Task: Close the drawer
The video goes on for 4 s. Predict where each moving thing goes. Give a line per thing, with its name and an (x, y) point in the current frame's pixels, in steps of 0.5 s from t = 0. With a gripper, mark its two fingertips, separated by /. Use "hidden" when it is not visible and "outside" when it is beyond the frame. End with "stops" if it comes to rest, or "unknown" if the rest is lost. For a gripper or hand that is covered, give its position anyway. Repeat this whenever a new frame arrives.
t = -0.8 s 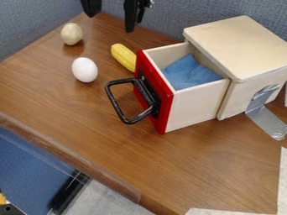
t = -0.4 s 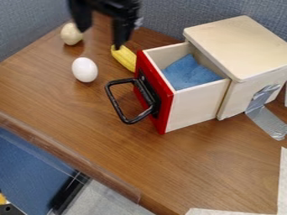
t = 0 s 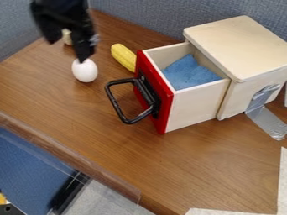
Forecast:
red-fronted wooden drawer: (179, 86) (179, 86) (179, 86) (179, 86) (182, 86) (200, 81) (217, 77) (226, 75) (229, 74)
black robot gripper: (52, 44)/(82, 62) (43, 79)/(66, 101) (46, 107)/(65, 130) (66, 111)/(86, 133) (81, 107)/(102, 126) (101, 109)/(123, 128) (119, 105)/(142, 123) (130, 98)/(153, 114) (132, 96)/(155, 111)

